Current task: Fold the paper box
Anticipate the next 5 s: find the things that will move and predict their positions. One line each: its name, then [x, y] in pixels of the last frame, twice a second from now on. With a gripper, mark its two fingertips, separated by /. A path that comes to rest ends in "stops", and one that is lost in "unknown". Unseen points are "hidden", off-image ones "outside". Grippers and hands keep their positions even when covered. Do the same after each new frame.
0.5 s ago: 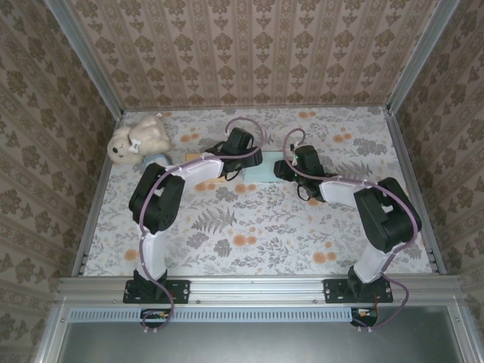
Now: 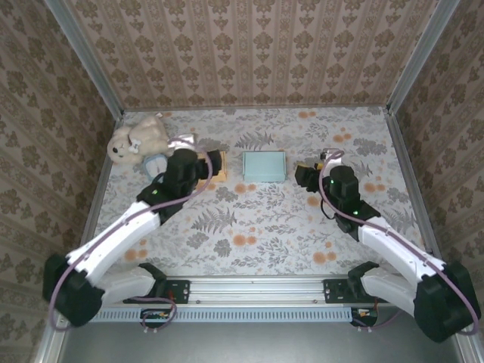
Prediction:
robot's left gripper: [187, 155]/[213, 152] [133, 189]/[165, 183] [108, 216]/[133, 199] [119, 201]/[143, 187] [143, 170]/[169, 167] stops
robot's right gripper: [299, 165]/[315, 165] [303, 171]/[328, 171] [306, 173]/[332, 174] [305, 176]/[331, 177] [306, 177]/[332, 178] [334, 174]/[363, 179] [338, 179]/[365, 183] [326, 174]/[352, 175] [325, 164]/[351, 165] stops

